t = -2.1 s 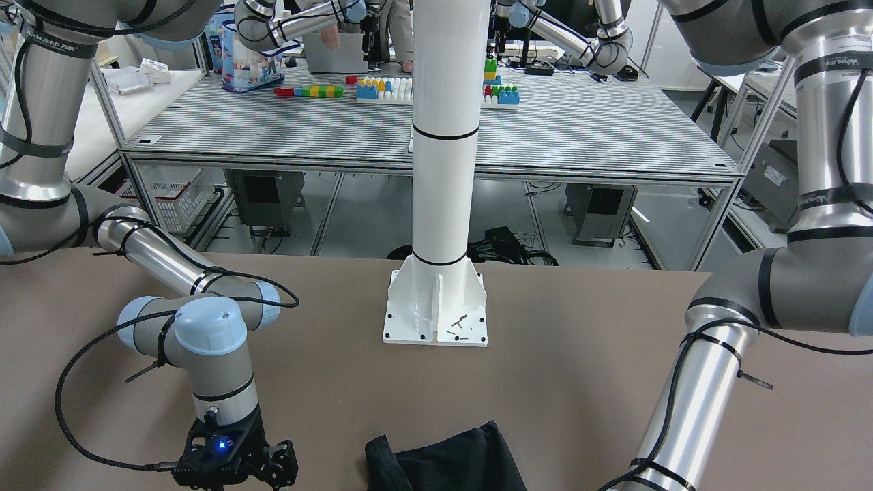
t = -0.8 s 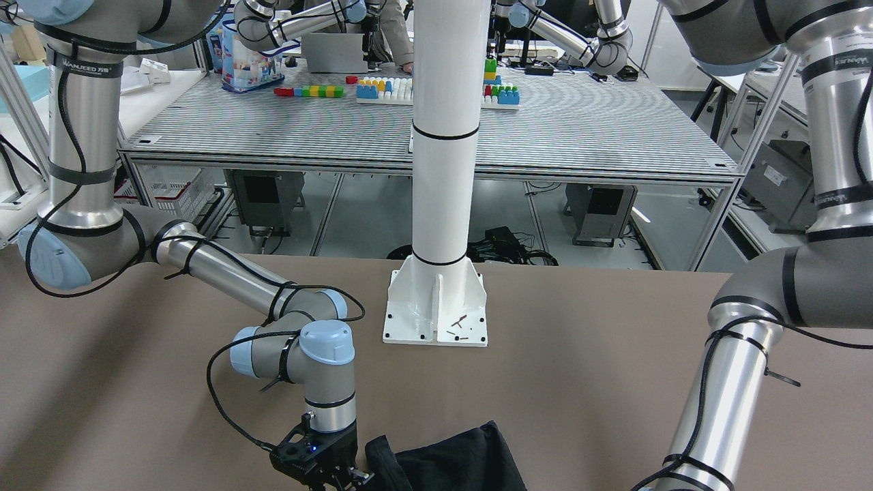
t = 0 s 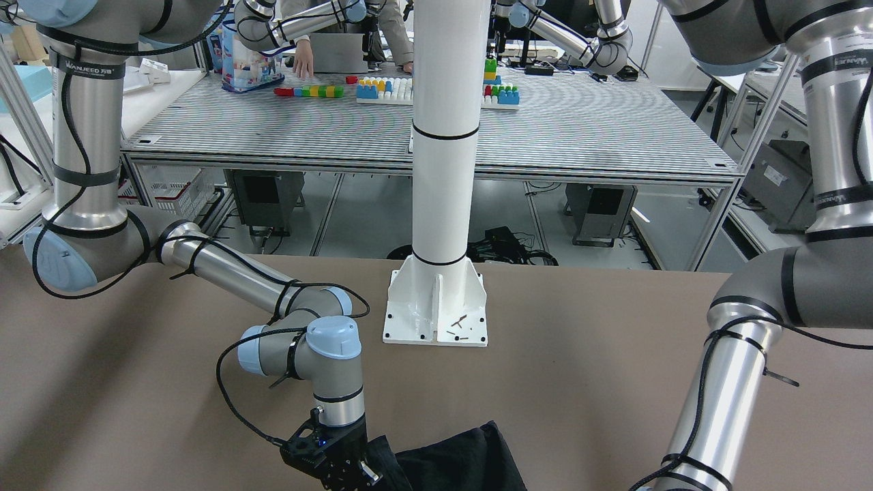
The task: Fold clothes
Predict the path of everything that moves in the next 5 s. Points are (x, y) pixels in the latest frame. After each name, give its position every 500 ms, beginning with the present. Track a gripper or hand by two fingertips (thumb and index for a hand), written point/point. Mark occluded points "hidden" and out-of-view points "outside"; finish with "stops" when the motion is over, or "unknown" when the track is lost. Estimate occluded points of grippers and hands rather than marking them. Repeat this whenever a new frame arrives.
black garment: (445, 471) (439, 466) (436, 462) (432, 458) (428, 454) (428, 454) (428, 454) (423, 455) (417, 455) (390, 455) (378, 454)
multicoloured toy block strip: (310, 91) (310, 91) hidden hidden hidden hidden hidden hidden (312, 63) (318, 78) (321, 86)
left gripper: outside (348, 471)/(355, 470) (343, 459)/(365, 455) (338, 446)/(375, 441) (333, 433)/(385, 426) outside outside outside outside outside outside
human hand on the left: (311, 71)/(304, 78) (330, 91)/(322, 95) outside outside outside outside outside outside (321, 56)/(323, 65) (324, 54)/(319, 63) outside

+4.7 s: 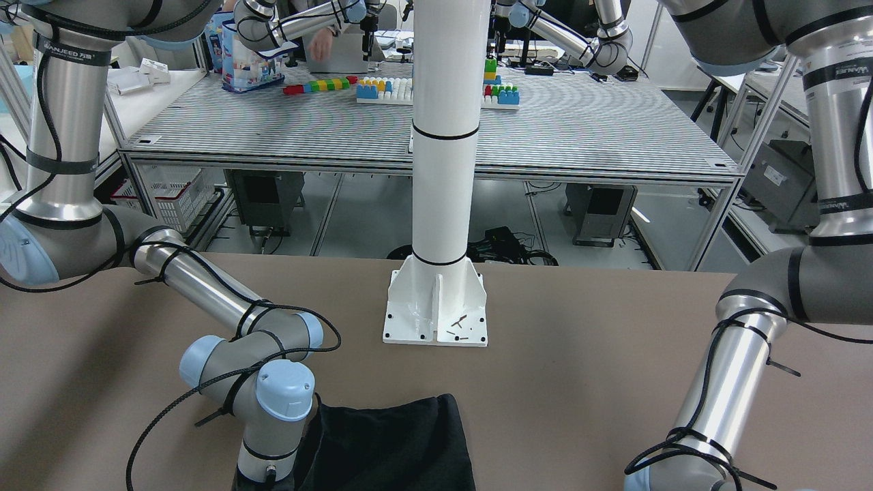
black garment: (378, 454) (378, 454) (378, 454) (376, 454) (366, 456) (359, 457) stops

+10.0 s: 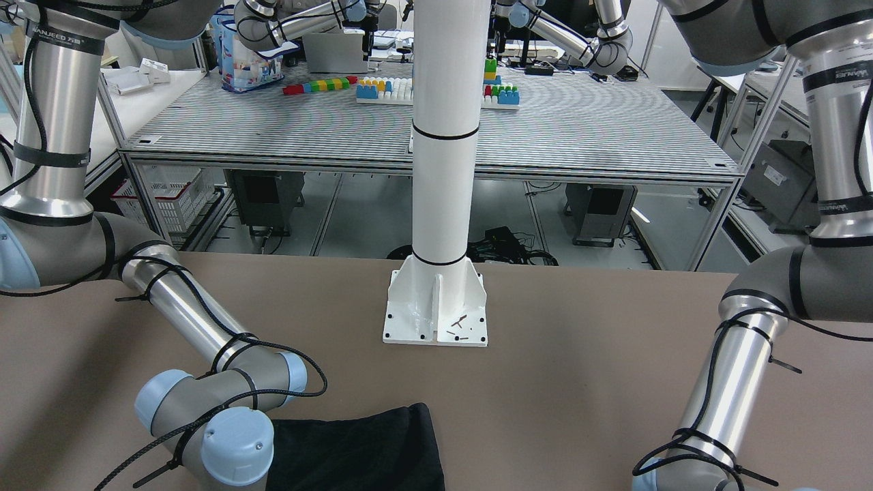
black garment: (353, 460) (344, 459) (336, 458) (330, 457) (330, 457) (330, 457) (330, 457) (335, 456) (347, 454) (387, 451) (427, 448)

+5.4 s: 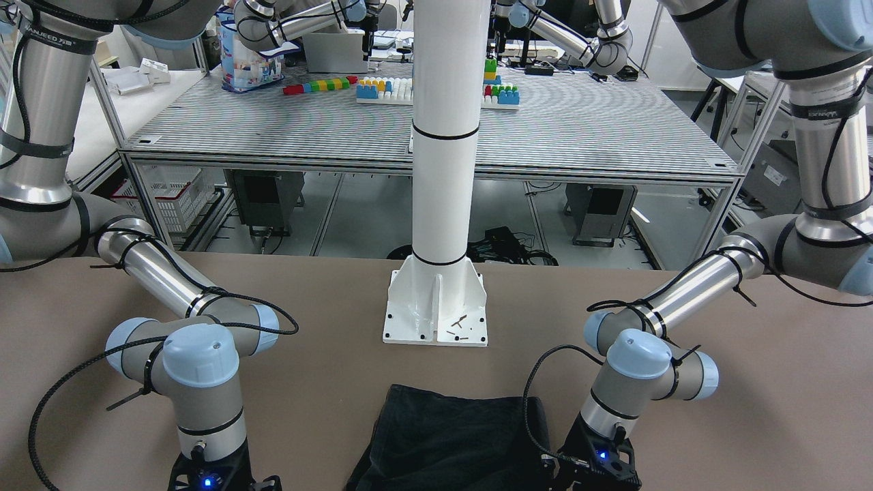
left gripper: outside outside (289, 480)/(344, 487) (304, 471)/(358, 476) (307, 471)/(359, 475) (315, 464)/(365, 469) (331, 451)/(374, 457) (345, 436)/(383, 444) (358, 421)/(390, 430) (364, 426)/(388, 432) (369, 428)/(388, 434)
right gripper: outside outside (549, 432)/(591, 438) (531, 403)/(563, 414) (532, 404)/(550, 413) (532, 405)/(541, 411) (531, 404)/(538, 408) (530, 406)/(535, 409) stops

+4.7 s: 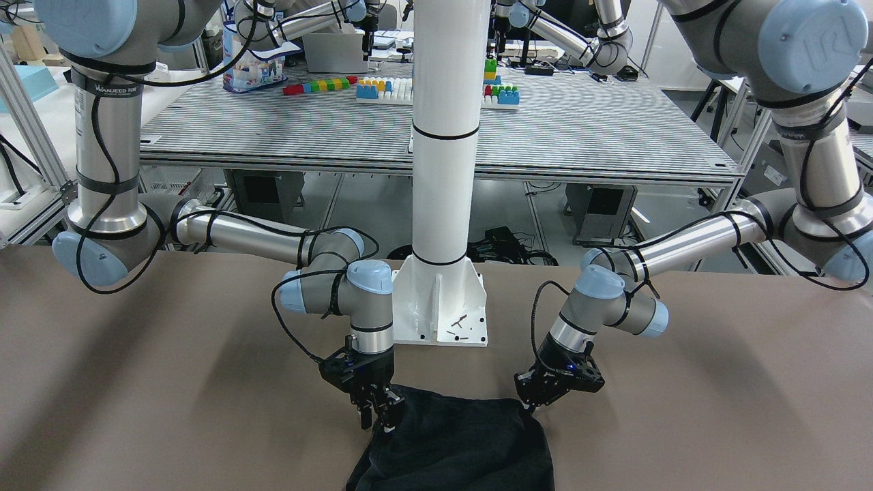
black garment: (457, 446) (457, 446) (457, 446) (457, 446) (457, 446) (457, 446) (456, 446) (454, 446) (453, 446) (444, 436) (433, 425)
left gripper: (366, 428)/(387, 432) (370, 428)/(389, 434) (374, 428)/(390, 436) (374, 430)/(388, 436) (373, 431)/(385, 435) (374, 432)/(386, 436) (378, 432)/(390, 437) (378, 434)/(389, 440) (375, 436)/(385, 442) (371, 413)/(380, 417) (367, 386)/(376, 390)
right gripper: (525, 411)/(531, 412) (525, 411)/(531, 412) (525, 411)/(531, 412) (525, 411)/(530, 412) (524, 411)/(530, 412) (523, 410)/(529, 412) (523, 409)/(528, 411) (522, 409)/(528, 411) (522, 409)/(528, 411) (516, 387)/(521, 389) (508, 362)/(514, 364)

